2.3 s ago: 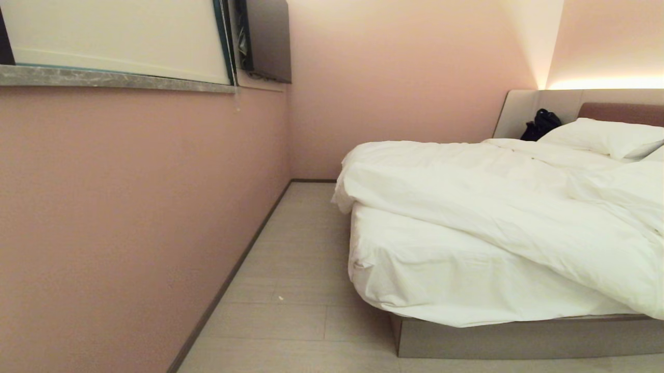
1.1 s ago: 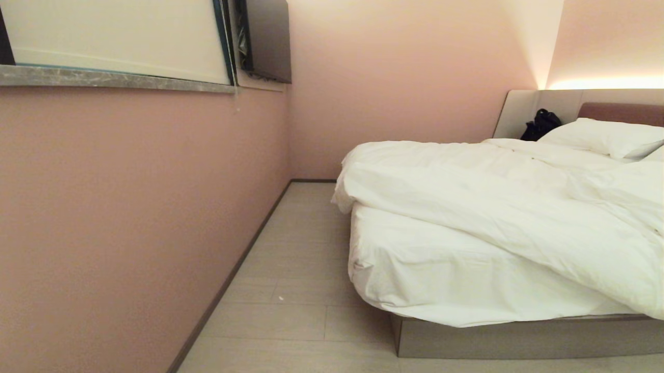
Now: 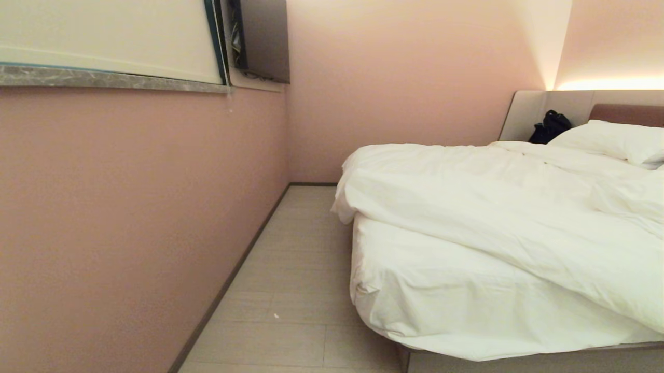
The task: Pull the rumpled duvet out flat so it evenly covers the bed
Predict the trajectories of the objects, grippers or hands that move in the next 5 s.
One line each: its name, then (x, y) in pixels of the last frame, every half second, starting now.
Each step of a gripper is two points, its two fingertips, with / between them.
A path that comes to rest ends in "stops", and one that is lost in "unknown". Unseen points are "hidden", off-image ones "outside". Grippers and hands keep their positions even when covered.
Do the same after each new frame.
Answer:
white duvet: (520, 213) (520, 218) (520, 221) (520, 225) (520, 227) (520, 227) (520, 227) (519, 227) (515, 230) (506, 235) (493, 242)

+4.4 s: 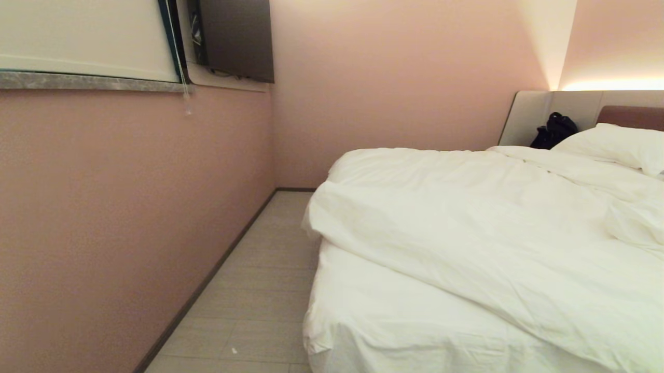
white duvet: (508, 234) (496, 240) (483, 247) (467, 250) (451, 254) (435, 256) stops

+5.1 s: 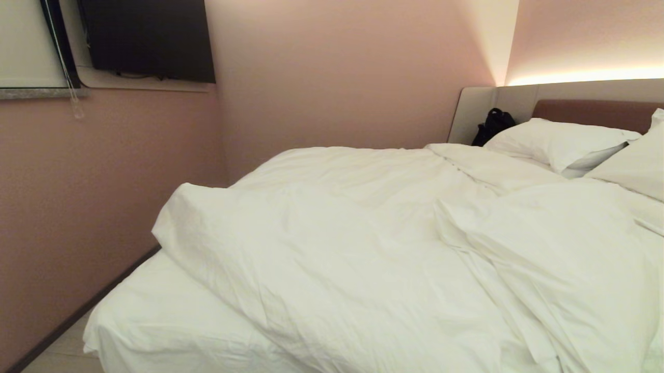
robot's left gripper: outside (57, 249)/(59, 249) (147, 199)/(149, 199) (216, 197)/(217, 197) (261, 209)/(263, 209) (282, 215)/(283, 216) (294, 218)/(295, 218) (297, 221)/(315, 228) (298, 231)/(323, 244) (297, 247)/(324, 261) (297, 253)/(324, 267)

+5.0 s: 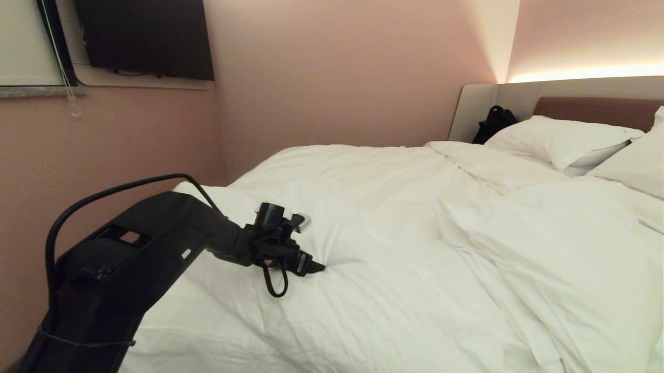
white duvet: (430, 257) (430, 257) (429, 257) (428, 257) (423, 259) (416, 261) (410, 264) stops
robot's left gripper: (297, 253)/(324, 267) (306, 258)/(315, 263) (309, 259)/(309, 260) (301, 255)/(302, 255) (270, 255)/(271, 255) (208, 268)/(210, 269) (147, 323)/(148, 324) (126, 358)/(133, 360) (116, 312)/(155, 325) (154, 228)/(198, 232) (209, 199)/(246, 190)

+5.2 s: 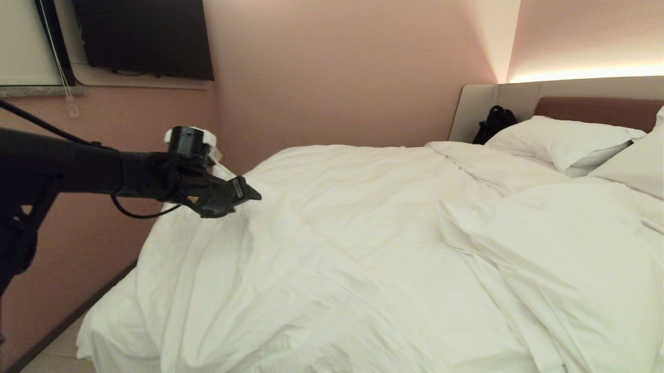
robot's left gripper: (235, 206)/(260, 195) (264, 201)/(265, 201) (270, 202)/(271, 202) (262, 196)/(271, 191) (259, 206)/(283, 193) (258, 233)/(287, 219) (259, 239)/(286, 227) (269, 235)/(271, 234) (259, 236)/(260, 235) (214, 233)/(216, 232) (154, 235)/(157, 234)

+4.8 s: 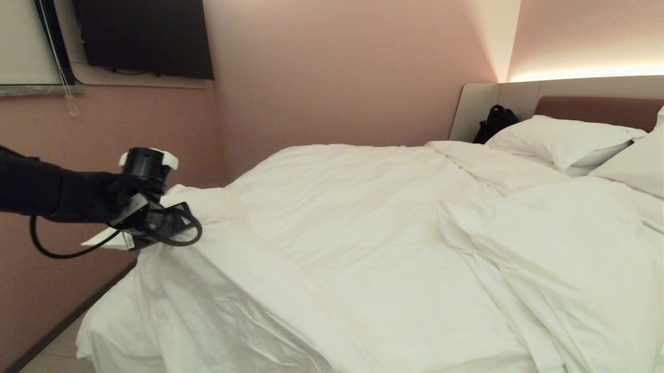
white duvet: (404, 266) (393, 266) (382, 267) (374, 271) (373, 275) (378, 276) stops
robot's left gripper: (176, 230)/(178, 229) (132, 252)/(134, 251) (95, 288)/(98, 287) (71, 313)/(74, 311) (56, 329)/(60, 327) (18, 346)/(68, 320) outside/(51, 323) outside/(52, 262) (34, 273)/(73, 257) (34, 263)/(37, 262) (8, 292)/(11, 291)

